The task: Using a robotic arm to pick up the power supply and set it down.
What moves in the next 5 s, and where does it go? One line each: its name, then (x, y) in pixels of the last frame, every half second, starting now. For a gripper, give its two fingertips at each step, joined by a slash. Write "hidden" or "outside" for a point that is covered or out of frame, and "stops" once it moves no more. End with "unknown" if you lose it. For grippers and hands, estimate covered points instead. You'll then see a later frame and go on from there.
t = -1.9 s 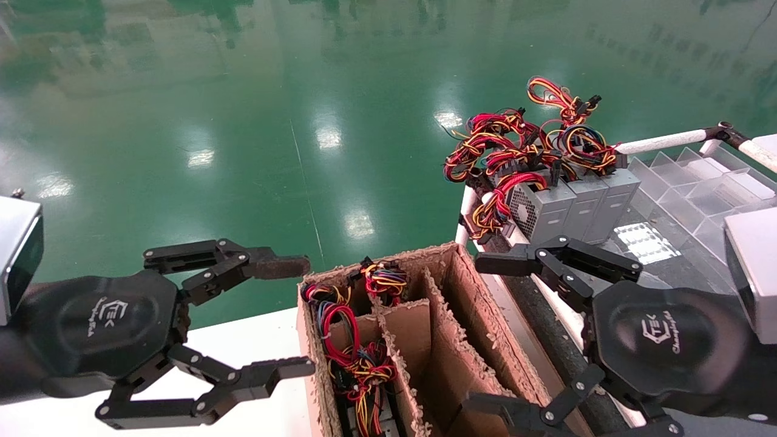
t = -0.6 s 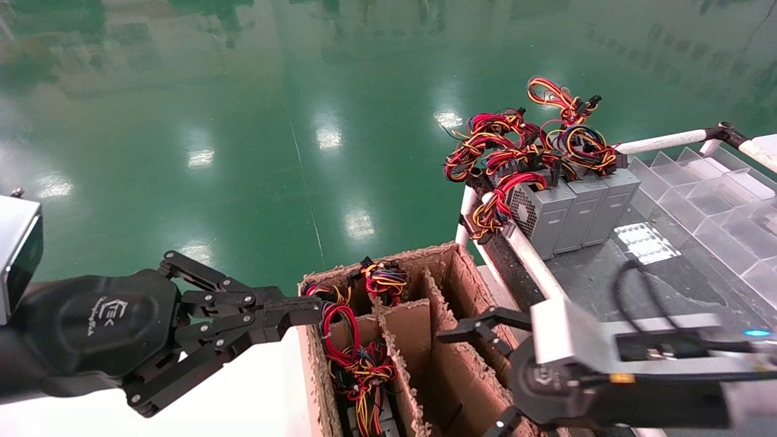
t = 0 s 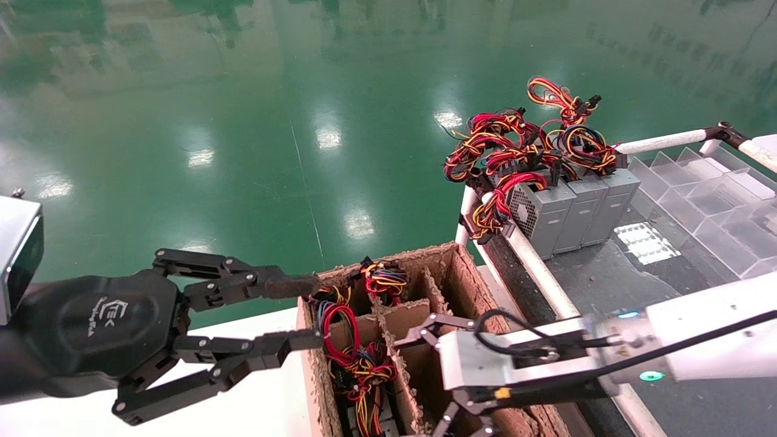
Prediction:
grey power supply with cables: (378, 410) (378, 410) (378, 410) (378, 412) (378, 414) (378, 416) (376, 416) (373, 416) (370, 412) (368, 396) (373, 367)
robot's left gripper: (321, 328)/(321, 297) (312, 357)/(313, 274) (298, 382)/(301, 258) (294, 389)/(298, 254) stops
robot's right gripper: outside/(402, 363) (383, 418)/(378, 350) (372, 417)/(363, 353) (375, 412)/(366, 361) (373, 402)/(368, 377) (369, 398)/(366, 383) (365, 396)/(363, 385) (368, 385)/(366, 376) (364, 364)/(362, 356) (366, 335)/(364, 327) (383, 289)/(383, 280)

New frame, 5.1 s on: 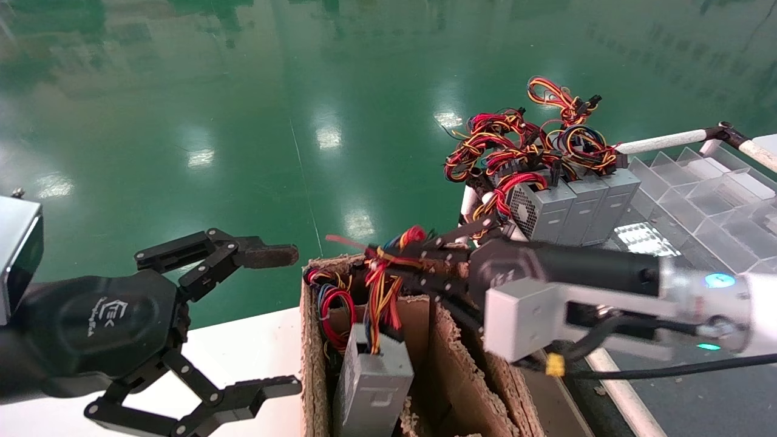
grey power supply with cables: (374, 361) (438, 312) (503, 264) (567, 216) (648, 223) (636, 265) (597, 248) (580, 238) stops
robot's right gripper: (389, 278)/(389, 269) (425, 228)/(426, 218) (489, 179)/(491, 166) (630, 121)/(635, 108) (710, 134)/(716, 124) (686, 185)/(691, 177) (634, 181)/(638, 174) (604, 167)/(607, 160) (601, 167)/(605, 158) (601, 165)/(614, 143) (595, 153)/(627, 107)

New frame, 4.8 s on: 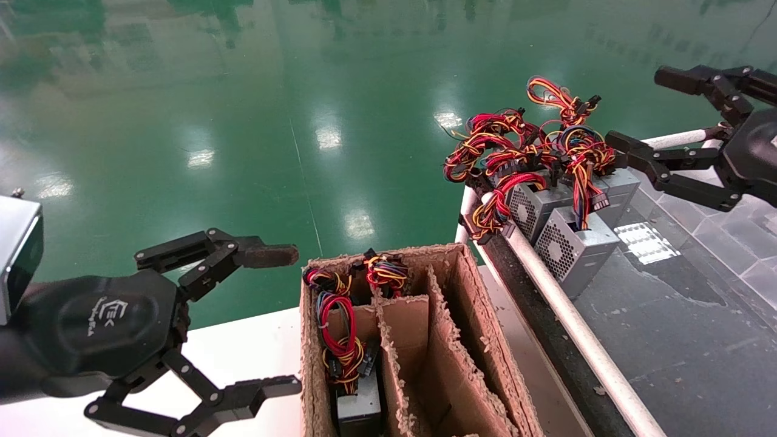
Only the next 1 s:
robot's right gripper: (600, 152)/(626, 116) (573, 177)/(608, 120) (536, 227)/(565, 158)

